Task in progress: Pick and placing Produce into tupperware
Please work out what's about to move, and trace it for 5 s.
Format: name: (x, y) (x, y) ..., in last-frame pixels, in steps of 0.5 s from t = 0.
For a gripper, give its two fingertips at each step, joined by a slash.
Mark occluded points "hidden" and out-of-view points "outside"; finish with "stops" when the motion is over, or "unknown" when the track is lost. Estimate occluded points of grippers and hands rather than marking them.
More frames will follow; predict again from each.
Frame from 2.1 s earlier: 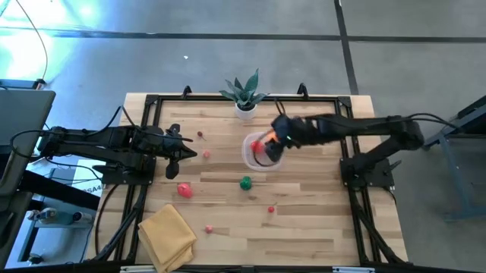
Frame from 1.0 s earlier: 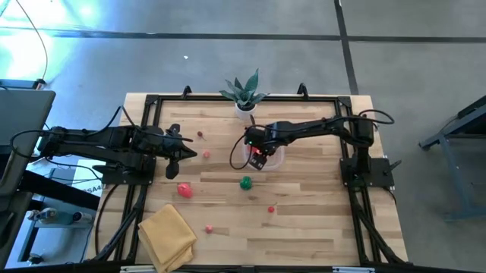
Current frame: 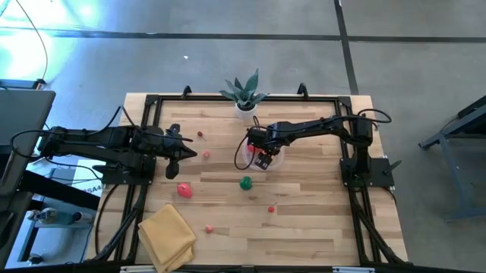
robot's right gripper: (265, 159)/(270, 150) (265, 158)/(271, 148) (265, 157)/(272, 147) (281, 156)/(286, 144) (288, 179)/(296, 166) (300, 194)/(309, 183) (284, 202)/(288, 191) (274, 209)/(272, 196) (270, 215)/(267, 205) stops

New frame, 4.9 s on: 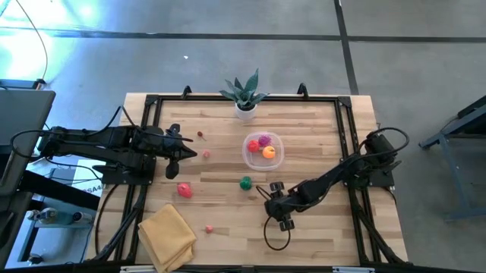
robot's right gripper: (272, 215)/(270, 205) (271, 214)/(270, 207) (270, 214)/(268, 207) (270, 213)/(269, 207) (264, 211)/(263, 206) (259, 164)/(259, 159) (271, 143)/(272, 138) (269, 145)/(271, 141) stops

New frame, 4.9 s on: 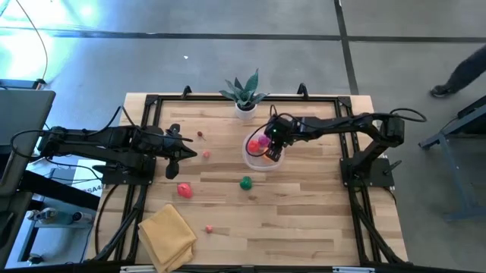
robot's left gripper: (197, 155)/(197, 155) (197, 155)/(197, 155) (197, 155)/(197, 155) (197, 155)/(197, 155) (198, 153)/(198, 153) (200, 150)/(200, 150) (199, 136)/(199, 136) (194, 116)/(194, 116) (188, 110)/(192, 113) (191, 132)/(199, 132) (198, 131)/(206, 131)
robot's right gripper: (268, 148)/(271, 142) (273, 141)/(276, 134) (294, 167)/(296, 160) (290, 168)/(291, 160) (293, 152)/(294, 146) (295, 146)/(296, 140) stops

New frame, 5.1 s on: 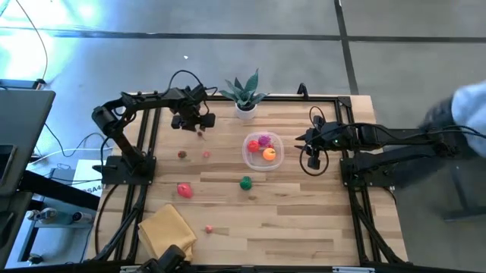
robot's left gripper: (197, 131)/(204, 130) (196, 130)/(204, 130) (196, 131)/(204, 132) (196, 134)/(204, 135) (196, 134)/(204, 135) (197, 134)/(203, 135) (197, 134)/(202, 134) (201, 131)/(206, 132) (214, 130)/(218, 132) (242, 139)/(243, 144) (257, 149)/(258, 154)

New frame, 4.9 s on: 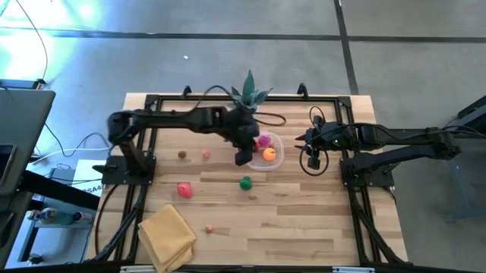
robot's left gripper: (257, 146)/(258, 151) (257, 153)/(257, 158) (257, 153)/(257, 158) (255, 155)/(255, 160) (253, 156)/(253, 161) (252, 154)/(253, 161) (244, 149)/(246, 157) (219, 142)/(222, 150) (205, 140)/(210, 146) (201, 144)/(207, 148) (203, 148)/(208, 153)

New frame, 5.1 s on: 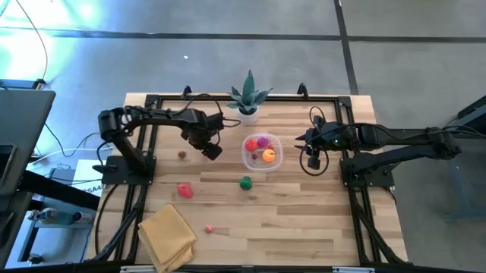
robot's left gripper: (203, 150)/(208, 155) (205, 151)/(211, 156) (205, 150)/(210, 155) (204, 150)/(209, 155) (204, 151)/(209, 157) (205, 153)/(207, 156) (212, 152)/(215, 155) (247, 150)/(248, 154) (254, 151)/(255, 155) stops

